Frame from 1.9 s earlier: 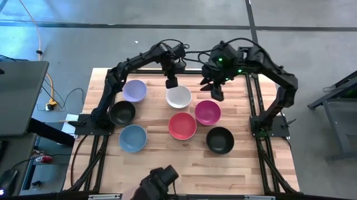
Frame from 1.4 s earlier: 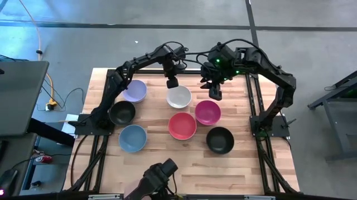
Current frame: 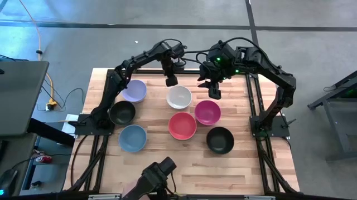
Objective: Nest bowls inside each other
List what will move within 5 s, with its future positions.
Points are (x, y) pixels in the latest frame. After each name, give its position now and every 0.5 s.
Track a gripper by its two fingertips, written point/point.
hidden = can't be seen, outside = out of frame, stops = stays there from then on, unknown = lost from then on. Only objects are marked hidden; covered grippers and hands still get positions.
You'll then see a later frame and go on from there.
white bowl: (179, 97) (179, 97) (179, 97) (179, 97) (175, 96) (173, 95) (174, 99) (176, 107) (175, 112) (175, 116) (178, 118)
robot's left gripper: (173, 81)/(174, 85) (173, 82)/(174, 87) (174, 84)/(174, 88) (174, 86)/(174, 90) (173, 88)/(173, 88) (171, 84)/(171, 84) (174, 85)/(174, 85) (178, 95)/(178, 95) (180, 104)/(180, 104) (177, 102)/(177, 102) (182, 104)/(182, 104)
robot's right gripper: (198, 87)/(198, 82) (198, 87)/(198, 82) (198, 87)/(198, 82) (198, 87)/(198, 82) (198, 87)/(198, 82) (196, 87)/(196, 82) (197, 85)/(197, 80) (203, 77)/(203, 72) (208, 73)/(209, 68) (212, 63)/(213, 58) (216, 56)/(218, 51)

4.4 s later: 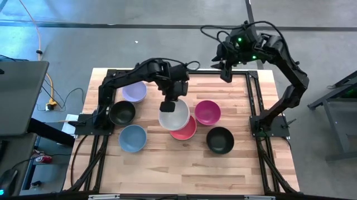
white bowl: (174, 115) (177, 118) (181, 121) (181, 122) stops
robot's left gripper: (177, 101)/(177, 101) (181, 105)/(181, 105) (185, 108)/(185, 108) (186, 110)/(186, 110) (183, 111)/(183, 111) (183, 110)/(182, 114) (185, 104)/(184, 108) (185, 109)/(184, 109) (183, 112)/(183, 112) (184, 107)/(184, 108) (167, 74)/(167, 80)
robot's right gripper: (211, 67)/(212, 62) (216, 56)/(218, 51) (216, 56)/(218, 51) (217, 58)/(219, 54) (218, 59)/(219, 54) (217, 59)/(219, 55) (217, 61)/(219, 56) (217, 62)/(218, 57) (217, 62)/(218, 57) (217, 63)/(219, 58) (221, 83)/(223, 79)

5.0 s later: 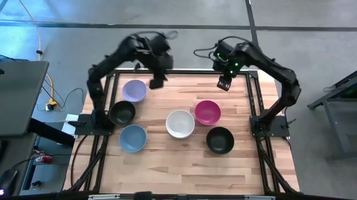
magenta bowl: (208, 113) (208, 113) (208, 113) (208, 113) (208, 113) (208, 113) (208, 113) (207, 111) (206, 110) (206, 108) (201, 106)
robot's left gripper: (167, 74)/(167, 80) (154, 61)/(154, 66) (148, 57)/(149, 63) (134, 57)/(136, 61) (130, 58)/(132, 63) stops
robot's right gripper: (221, 83)/(223, 79) (213, 95)/(215, 92) (216, 100)/(219, 98) (213, 101)/(216, 99) (213, 103)/(215, 100) (214, 105)/(217, 102) (212, 104)/(214, 101) (211, 103)/(213, 100) (212, 102)/(212, 101) (213, 98)/(213, 98) (213, 88)/(213, 88)

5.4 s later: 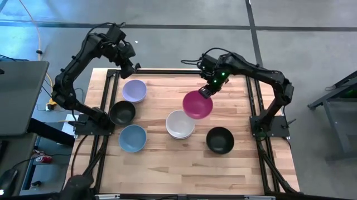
magenta bowl: (197, 104) (191, 111) (185, 118) (181, 123) stops
robot's left gripper: (133, 65)/(134, 70) (128, 63)/(130, 67) (128, 63)/(130, 67) (129, 64)/(131, 68) (129, 64)/(131, 68) (129, 66)/(131, 70) (128, 69)/(130, 73) (128, 73)/(131, 76) (130, 76)/(133, 79) stops
robot's right gripper: (207, 96)/(207, 96) (191, 105)/(191, 105) (189, 110)/(189, 110) (188, 112)/(188, 112) (186, 112)/(187, 111) (185, 109)/(188, 104) (184, 92)/(184, 86) (193, 95)/(191, 88) stops

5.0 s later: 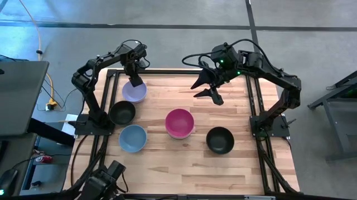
lavender bowl: (134, 91) (134, 91) (134, 91) (134, 91) (134, 91) (135, 91) (139, 91) (144, 89) (158, 87) (167, 98) (175, 109)
robot's left gripper: (131, 77)/(133, 81) (132, 78)/(134, 81) (132, 78)/(134, 82) (131, 81)/(133, 84) (133, 79)/(134, 82) (134, 80)/(135, 82) (134, 83)/(134, 83) (136, 81)/(136, 81) (154, 76)/(154, 76) (163, 87)/(163, 87) (173, 98)/(173, 98)
robot's right gripper: (194, 97)/(191, 90) (194, 97)/(191, 90) (193, 97)/(191, 90) (194, 100)/(191, 93) (194, 100)/(192, 93) (194, 100)/(192, 93) (195, 101)/(192, 94) (196, 101)/(193, 94) (209, 95)/(206, 87) (235, 90)/(232, 81) (236, 87)/(234, 78)

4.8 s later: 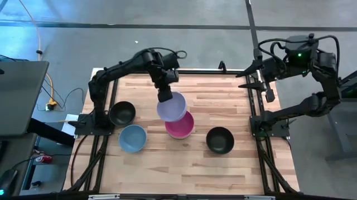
lavender bowl: (172, 107) (181, 113) (181, 117) (178, 120) stops
robot's left gripper: (168, 94)/(168, 94) (179, 101)/(179, 101) (179, 104)/(179, 104) (176, 108)/(176, 108) (174, 108)/(174, 108) (174, 108)/(174, 111) (171, 93)/(171, 100) (150, 68)/(151, 75) (146, 66)/(147, 74) (140, 61)/(142, 69) (140, 62)/(141, 70)
robot's right gripper: (237, 87)/(235, 78) (236, 88)/(234, 80) (236, 88)/(234, 80) (236, 88)/(233, 80) (229, 89)/(227, 81) (227, 89)/(225, 81) (228, 92)/(226, 84) (223, 109)/(225, 104) (220, 123)/(223, 119) (225, 131)/(228, 126) (227, 131)/(230, 127)

